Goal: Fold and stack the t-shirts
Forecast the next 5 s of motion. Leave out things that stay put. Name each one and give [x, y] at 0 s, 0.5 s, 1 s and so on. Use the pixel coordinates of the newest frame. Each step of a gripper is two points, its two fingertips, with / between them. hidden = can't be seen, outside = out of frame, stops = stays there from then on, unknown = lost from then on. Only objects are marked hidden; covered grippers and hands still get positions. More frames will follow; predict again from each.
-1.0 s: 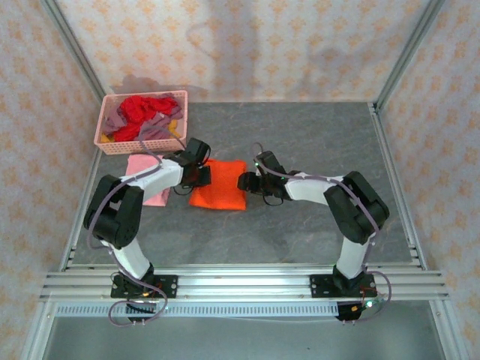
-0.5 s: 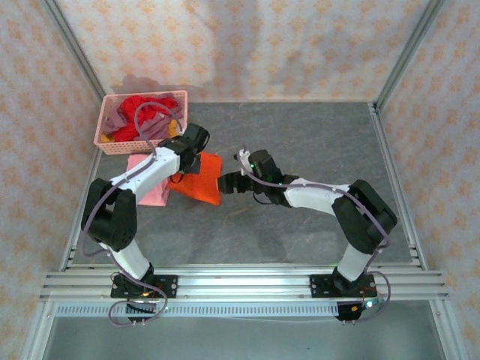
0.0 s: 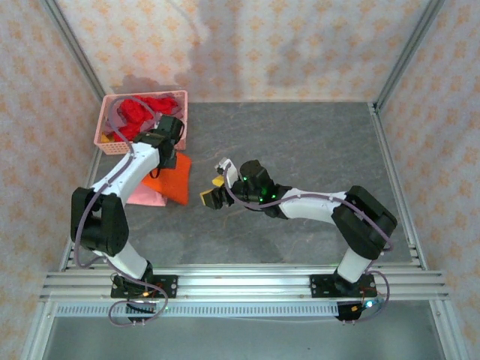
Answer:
folded orange t-shirt: [167, 176] [161, 174] [156, 173] [153, 175] [150, 174] [146, 174] stops
robot's left gripper: [158, 160]/[158, 160] [153, 155]/[153, 155] [146, 152]/[147, 152] [142, 156]/[142, 156] [134, 159]/[134, 159] [118, 156]/[143, 163] [140, 161]/[157, 160] [155, 171]/[169, 169] [146, 162]/[171, 155] [150, 159]/[177, 156] [143, 171]/[171, 171]
robot's right gripper: [202, 200]/[210, 183] [200, 199]/[208, 182] [200, 199]/[208, 182] [200, 199]/[208, 182] [200, 199]/[208, 183] [200, 199]/[208, 183] [200, 200]/[208, 184] [200, 200]/[209, 185] [202, 197]/[211, 182] [248, 165]/[268, 152] [319, 165]/[348, 166]

